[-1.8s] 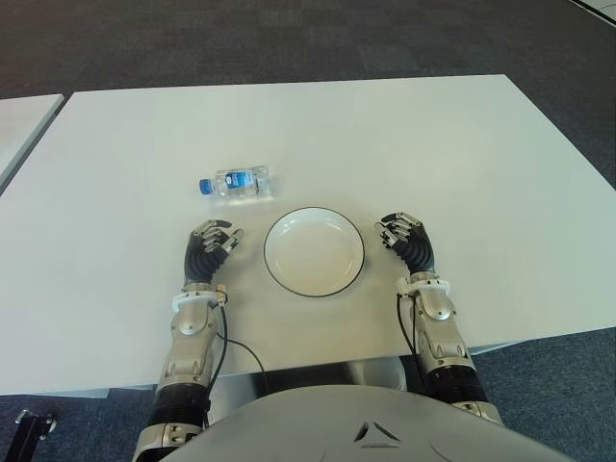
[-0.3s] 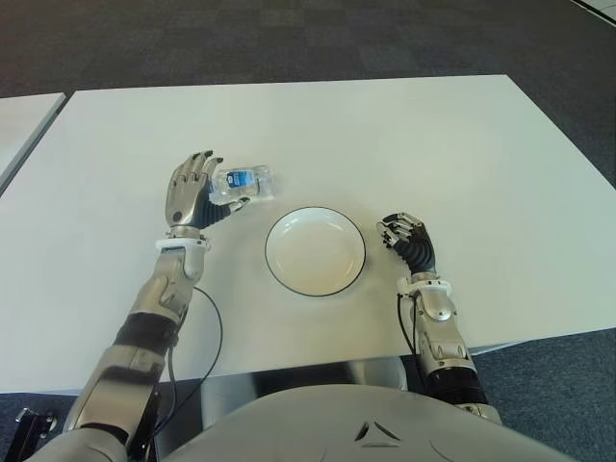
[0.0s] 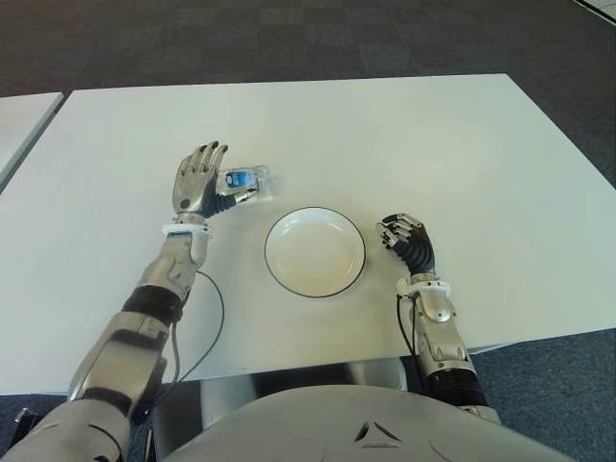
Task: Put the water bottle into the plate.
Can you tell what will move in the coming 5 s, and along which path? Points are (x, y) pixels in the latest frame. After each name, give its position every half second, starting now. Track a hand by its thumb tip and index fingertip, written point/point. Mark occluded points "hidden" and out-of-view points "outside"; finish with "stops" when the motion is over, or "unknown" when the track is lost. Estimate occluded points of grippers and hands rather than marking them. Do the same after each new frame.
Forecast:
clear water bottle with blue cap: (236, 183) (236, 183) (236, 183) (243, 184) (251, 186) (252, 186) (252, 187) (251, 188) (250, 188) (249, 189) (249, 183)
left robot hand: (257, 191)/(227, 146) (254, 191)/(227, 155) (257, 196)/(232, 164) (261, 199)/(241, 165) (265, 202)/(249, 166) (264, 203)/(251, 169) (263, 205)/(250, 172) (262, 206)/(249, 174) (262, 207)/(247, 176) (265, 205)/(246, 178) (264, 200)/(243, 173)

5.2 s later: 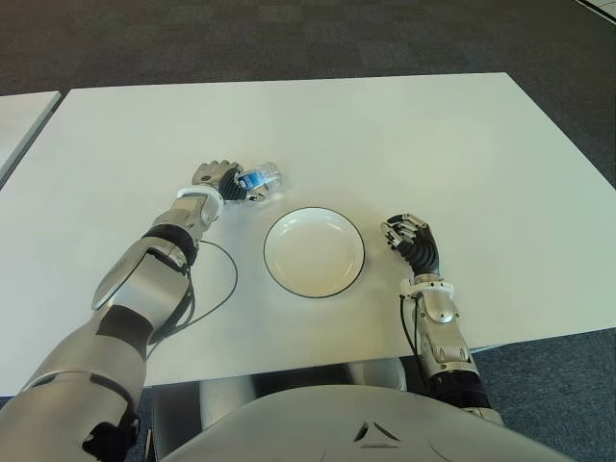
clear water bottle with blue cap: (248, 180) (259, 161) (267, 148) (276, 147) (298, 184) (307, 226) (311, 247) (316, 246) stops
left robot hand: (264, 197)/(243, 170) (273, 180)/(253, 148) (281, 168)/(262, 131) (291, 169)/(274, 127) (310, 207)/(301, 163) (310, 249)/(312, 205) (308, 269)/(318, 226) (312, 265)/(325, 224) (315, 265)/(330, 226) (317, 266)/(345, 220) (319, 268)/(346, 221)

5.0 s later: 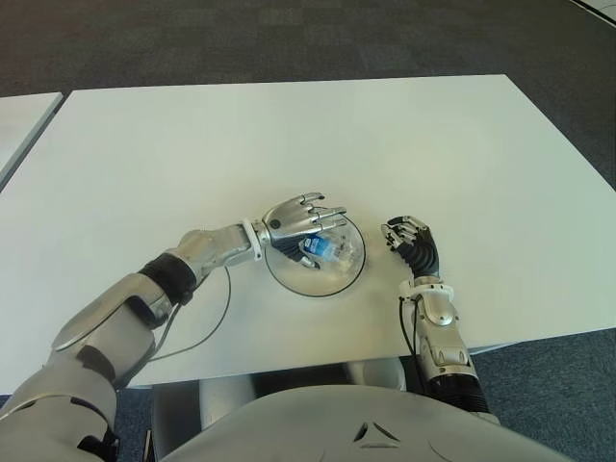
left robot hand: (319, 268)/(346, 221) (321, 271)/(349, 223) (329, 254)/(348, 198) (334, 231)/(337, 167) (325, 220)/(313, 156) (295, 209)/(271, 158) (250, 203)/(226, 180) (225, 212)/(208, 203) (227, 233)/(217, 223) (229, 254)/(226, 242) (231, 264)/(231, 252)

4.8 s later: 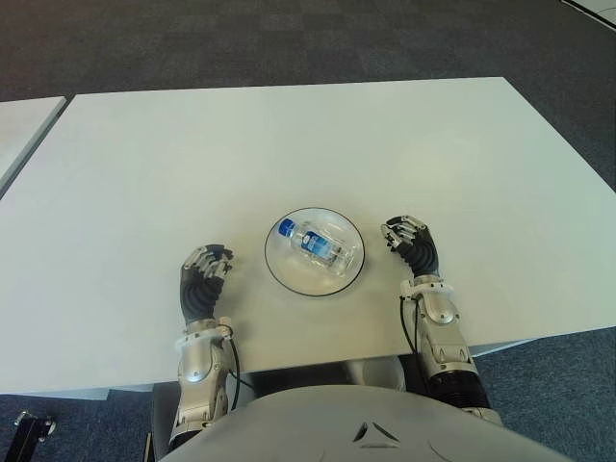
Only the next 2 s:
left robot hand: (230, 267)/(231, 254) (233, 261)/(230, 249) (234, 255)/(229, 243) (233, 248)/(227, 238) (234, 244)/(227, 234)

